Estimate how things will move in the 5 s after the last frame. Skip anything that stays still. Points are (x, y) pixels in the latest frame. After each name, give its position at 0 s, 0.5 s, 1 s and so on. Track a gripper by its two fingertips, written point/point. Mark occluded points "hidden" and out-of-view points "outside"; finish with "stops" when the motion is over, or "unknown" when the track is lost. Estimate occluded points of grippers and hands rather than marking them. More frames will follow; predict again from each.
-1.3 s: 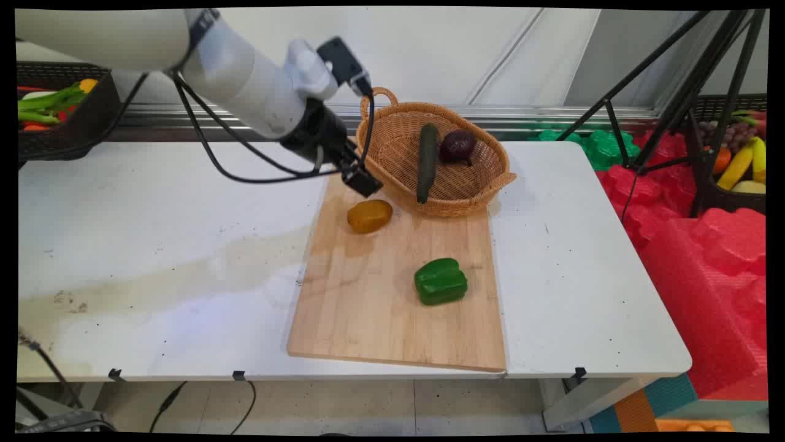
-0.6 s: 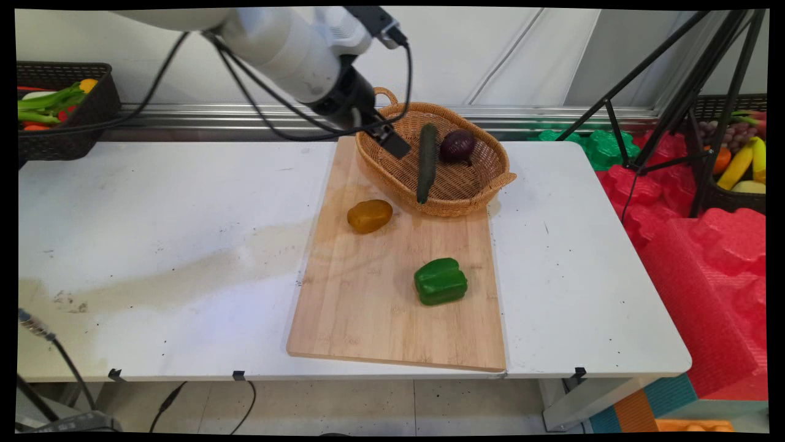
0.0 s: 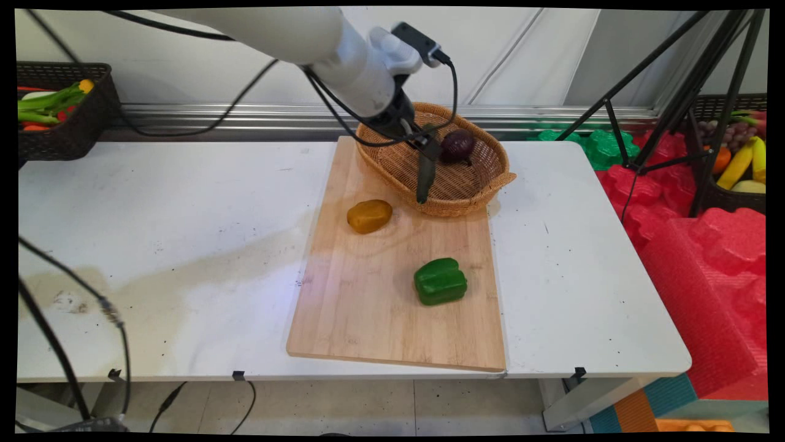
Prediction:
dark green cucumber: (427, 161) (427, 161) (426, 161) (423, 157) (419, 133) (416, 113) (412, 128) (405, 148) (390, 190) (377, 225) (372, 243)
black robot gripper: (417, 152)/(439, 153) (417, 159)/(444, 165) (417, 165)/(446, 175) (416, 162)/(433, 168) (412, 140)/(428, 146) (408, 120)/(424, 128) (402, 129)/(416, 143) (394, 145)/(405, 165) (376, 187)/(382, 208) (361, 221)/(363, 242) (351, 238)/(351, 258)

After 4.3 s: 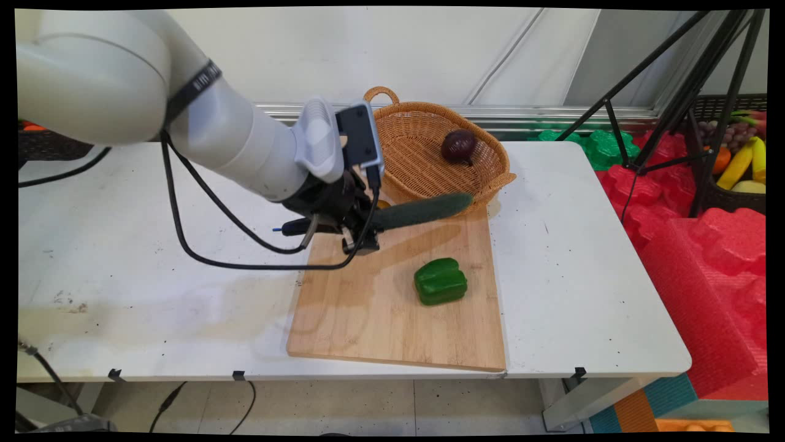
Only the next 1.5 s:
dark green cucumber: (379, 219) (374, 237) (369, 248) (367, 248)
black robot gripper: (364, 215)/(367, 237) (354, 233)/(355, 253) (347, 242)/(347, 268) (343, 238)/(345, 281)

